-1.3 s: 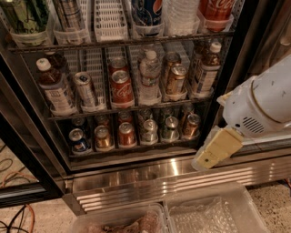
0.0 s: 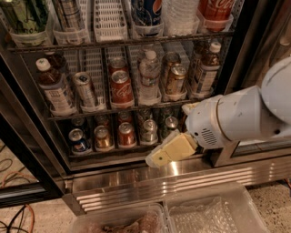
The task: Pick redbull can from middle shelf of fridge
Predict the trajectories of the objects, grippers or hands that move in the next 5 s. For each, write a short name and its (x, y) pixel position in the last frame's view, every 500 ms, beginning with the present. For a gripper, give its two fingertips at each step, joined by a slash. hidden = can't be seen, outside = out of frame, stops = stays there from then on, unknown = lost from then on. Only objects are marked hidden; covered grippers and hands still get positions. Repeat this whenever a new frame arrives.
robot gripper with yellow fingers: (148, 161)/(183, 107) (127, 158)/(167, 104) (107, 155)/(151, 101) (80, 152)/(128, 101) (57, 141)/(107, 95) (49, 137)/(105, 92) (42, 134)/(102, 95) (37, 132)/(100, 97) (38, 131)/(99, 97) (47, 128)/(102, 94) (59, 124)/(110, 90)

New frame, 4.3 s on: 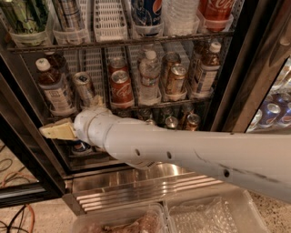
robot gripper with yellow fingers: (40, 130)/(98, 96) (56, 125)/(108, 91) (64, 117)/(105, 92) (69, 109)/(99, 92) (66, 105)/(99, 88) (71, 102)/(106, 85) (73, 102)/(108, 86) (75, 98)/(104, 85) (77, 95)/(101, 84) (79, 93)/(99, 84) (78, 94)/(98, 85)

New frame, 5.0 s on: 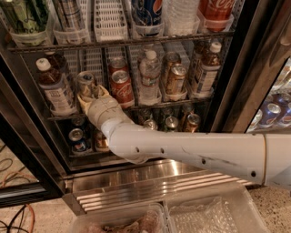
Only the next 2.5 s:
slim silver Red Bull can: (88, 90) (85, 88) (83, 84) (82, 80) stops
robot gripper with yellow fingers: (78, 94)/(98, 85) (75, 94)/(95, 84) (73, 91)/(93, 81) (72, 88)/(93, 77) (73, 88)/(94, 75) (72, 88)/(94, 74)

